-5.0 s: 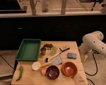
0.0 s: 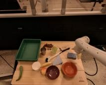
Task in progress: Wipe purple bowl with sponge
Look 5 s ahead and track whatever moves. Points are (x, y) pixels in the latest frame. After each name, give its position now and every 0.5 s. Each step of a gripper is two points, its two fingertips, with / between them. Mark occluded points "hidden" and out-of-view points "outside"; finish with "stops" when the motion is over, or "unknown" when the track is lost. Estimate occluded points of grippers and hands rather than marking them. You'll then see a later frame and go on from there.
robot's right gripper: (78, 59)/(72, 50) (78, 58)/(72, 50) (79, 59)/(72, 51) (79, 59)/(72, 51) (79, 59)/(71, 52) (79, 60)/(71, 53) (79, 60)/(71, 53) (79, 60)/(70, 54) (79, 60)/(71, 52) (76, 60)/(71, 51) (74, 59)/(71, 52)

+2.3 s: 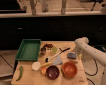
robot's right gripper: (79, 60)/(71, 53) (79, 60)/(71, 53) (79, 60)/(70, 54) (79, 60)/(70, 53) (78, 60)/(71, 52) (75, 60)/(70, 51) (73, 58)/(71, 55) (72, 57)/(72, 56) (73, 55)/(73, 54) (73, 53)/(73, 53) (74, 54)/(74, 53)

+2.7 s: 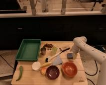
blue sponge: (72, 56) (72, 56) (72, 57) (71, 57) (71, 57) (71, 58) (71, 58) (71, 59) (71, 59) (71, 60) (71, 60)
robot's right gripper: (74, 59)/(71, 52) (72, 57)/(72, 56) (73, 56)/(72, 56) (73, 54)/(73, 54) (74, 54)/(74, 53) (74, 54)/(74, 54) (74, 55)/(74, 55) (74, 56)/(73, 56) (73, 57)/(72, 57) (72, 59)/(72, 58) (71, 60)/(71, 59)

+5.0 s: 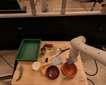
blue sponge: (71, 60) (69, 61) (67, 62) (65, 63) (63, 64) (61, 65) (60, 66) (58, 67) (56, 69) (54, 70) (53, 70)
robot's right gripper: (71, 60)/(71, 59) (71, 61)/(70, 60) (70, 62)/(69, 62) (68, 65)/(67, 64) (63, 67)/(63, 66) (58, 68)/(57, 68) (54, 69)/(53, 68) (53, 69)/(52, 68) (53, 69)/(52, 68) (53, 69)/(52, 68) (52, 67)/(52, 67)

